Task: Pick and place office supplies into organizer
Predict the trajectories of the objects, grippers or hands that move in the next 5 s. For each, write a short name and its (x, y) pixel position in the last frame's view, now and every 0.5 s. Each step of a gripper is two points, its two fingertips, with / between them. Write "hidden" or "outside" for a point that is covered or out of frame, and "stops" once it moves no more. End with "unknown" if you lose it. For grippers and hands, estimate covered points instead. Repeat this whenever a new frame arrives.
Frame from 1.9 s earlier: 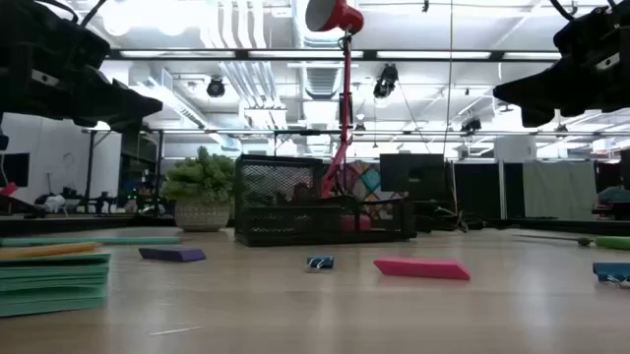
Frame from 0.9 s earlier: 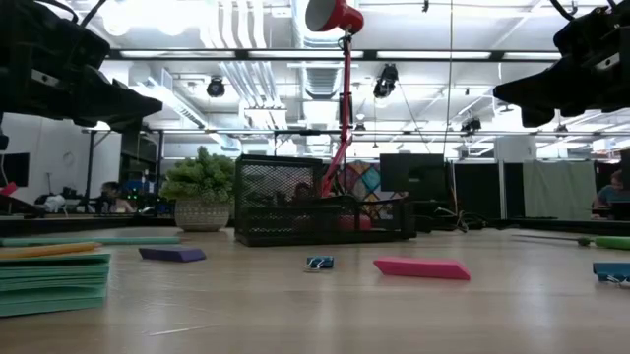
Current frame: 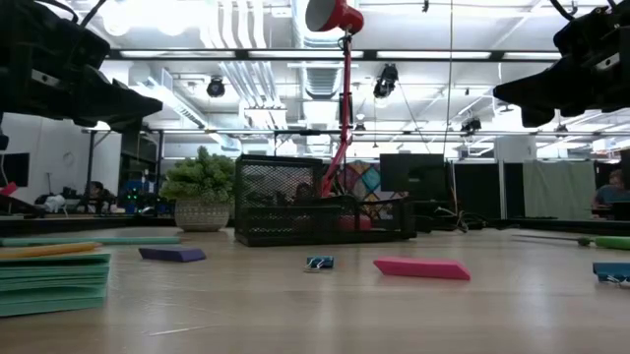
robot's left gripper: (156, 112)/(154, 111) (156, 112)/(154, 112) (156, 112)/(154, 111) (156, 112)/(154, 111) (156, 112)/(154, 111) (156, 112)/(154, 111) (156, 112)/(154, 111) (156, 112)/(154, 111) (161, 86)/(159, 85) (160, 45)/(158, 44) (160, 44)/(159, 43)
robot's right gripper: (494, 94)/(494, 94) (494, 94)/(494, 94) (494, 94)/(494, 94) (494, 94)/(494, 94) (494, 94)/(494, 94) (494, 94)/(494, 94) (494, 94)/(494, 94) (494, 94)/(494, 94) (494, 89)/(494, 89) (493, 72)/(493, 72) (488, 68)/(486, 70)

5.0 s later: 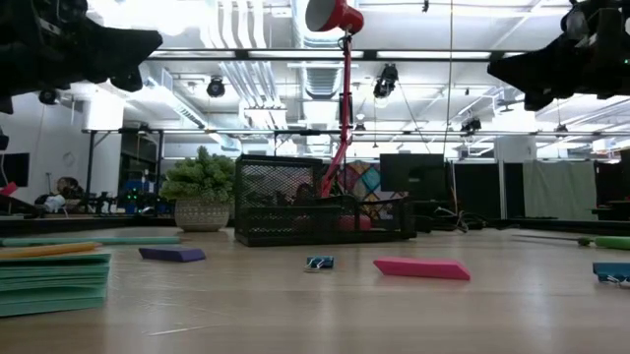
robot's left gripper: (160, 44)/(159, 43) (165, 49)/(164, 48) (165, 49)/(163, 48) (163, 37)/(161, 36) (158, 14)/(157, 13) stops
robot's right gripper: (488, 68)/(486, 70) (486, 26)/(479, 45) (468, 64)/(472, 83) (513, 94)/(527, 114) (594, 127)/(619, 142) outside outside outside outside outside outside

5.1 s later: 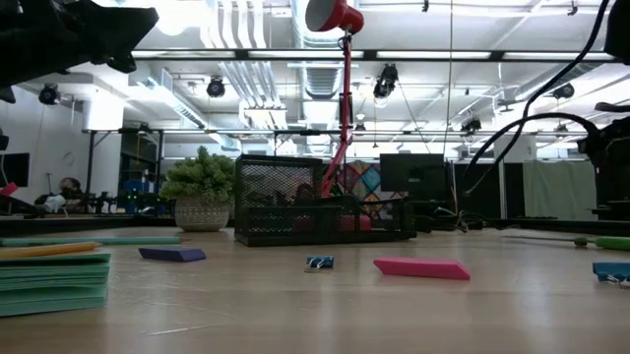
green-handled scissors: (598, 242) (550, 182) (463, 104) (399, 68) (329, 72) (297, 86) (275, 103) (272, 109) (272, 123) (271, 154) (268, 173)
robot's right gripper: outside (613, 204)/(613, 204) (478, 116)/(478, 116) (414, 92)/(415, 92) (339, 104)/(340, 104) (294, 123)/(295, 123) (295, 129)/(296, 129) (300, 144)/(300, 144) (299, 145)/(300, 145) (299, 145)/(300, 145) (289, 146)/(299, 147)

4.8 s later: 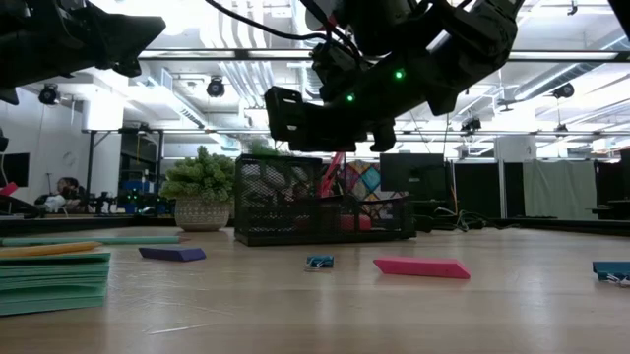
robot's right gripper: (290, 146)/(298, 147) (289, 143)/(299, 144) (302, 101)/(310, 103) (340, 65)/(342, 76) (463, 40)/(452, 59) (595, 67)/(547, 90) outside/(608, 238) outside/(560, 242) outside/(567, 275) outside/(598, 284) outside/(616, 286)

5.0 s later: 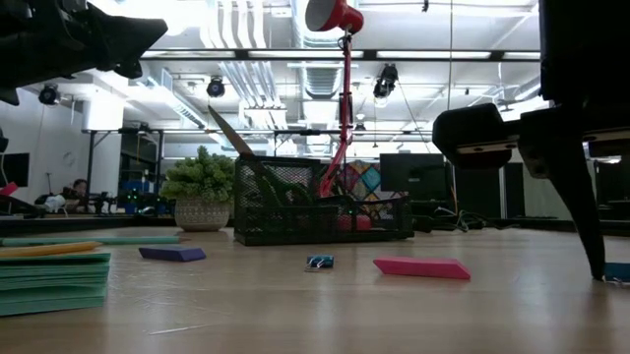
blue binder clip: (621, 273) (585, 257) (518, 234) (416, 200) (344, 175) (303, 159) (298, 187) hidden hidden hidden hidden
robot's right gripper: outside/(616, 286) outside/(610, 281) (519, 239)/(502, 235) (405, 196)/(395, 191) (334, 172)/(330, 168) (305, 160)/(303, 157) (300, 187)/(298, 184) (303, 193)/(301, 189) (303, 195)/(300, 188) (289, 177)/(287, 171) (289, 131)/(277, 133)

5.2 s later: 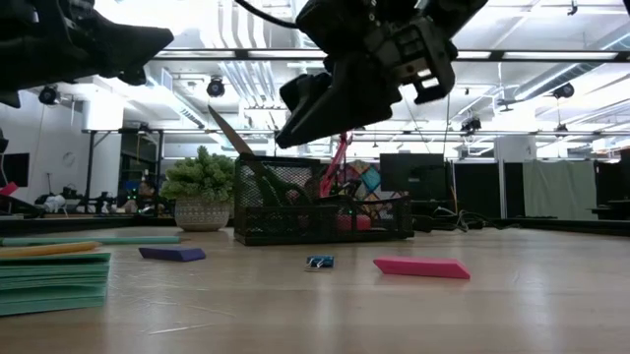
robot's right gripper: (295, 136)/(282, 139) (304, 146)/(302, 158) (337, 162)/(338, 170) (427, 110)/(420, 123) (417, 253)/(407, 242) (412, 260)/(408, 250) (435, 277)/(428, 265) (459, 288)/(448, 278) (460, 289)/(453, 283) (452, 279)/(449, 276) (437, 263)/(434, 261)

